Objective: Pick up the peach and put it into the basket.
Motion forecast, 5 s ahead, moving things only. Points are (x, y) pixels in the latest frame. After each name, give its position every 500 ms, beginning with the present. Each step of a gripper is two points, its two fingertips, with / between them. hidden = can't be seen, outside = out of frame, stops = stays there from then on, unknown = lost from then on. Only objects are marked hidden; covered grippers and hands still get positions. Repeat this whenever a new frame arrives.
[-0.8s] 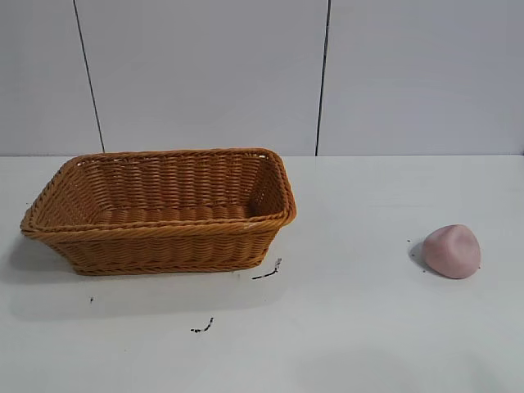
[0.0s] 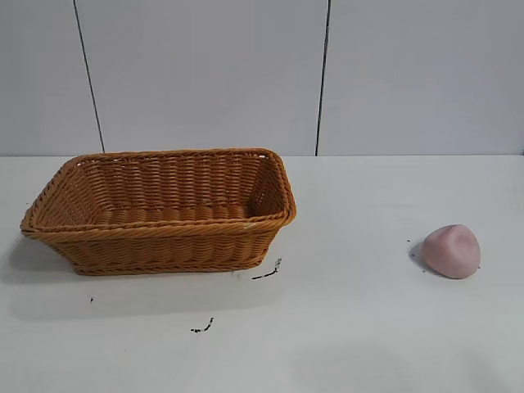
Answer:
pink peach: (451, 251) (451, 251) (451, 251) (451, 251) (454, 247) (462, 181) (404, 44) (253, 93) (183, 163) (183, 206) (183, 212)
black robot gripper: outside outside (483, 160)/(522, 165) (433, 230)/(511, 235) (435, 247)/(492, 245) (458, 182)/(486, 169) (399, 45)/(428, 28) (250, 96)/(274, 81) (174, 169)/(203, 156) (149, 156)/(206, 146) (226, 98)/(296, 95)

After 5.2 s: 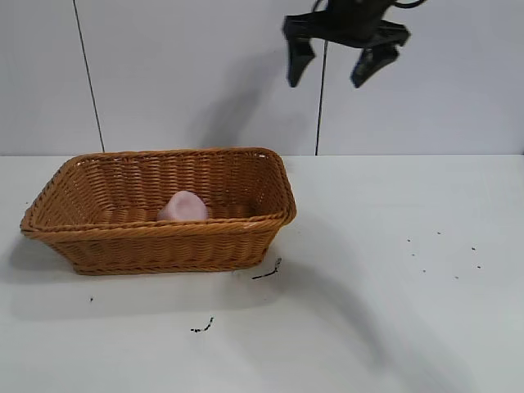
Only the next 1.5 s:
black robot gripper: (292, 87)/(357, 88) (390, 73)/(460, 77) (406, 46)/(481, 52) outside

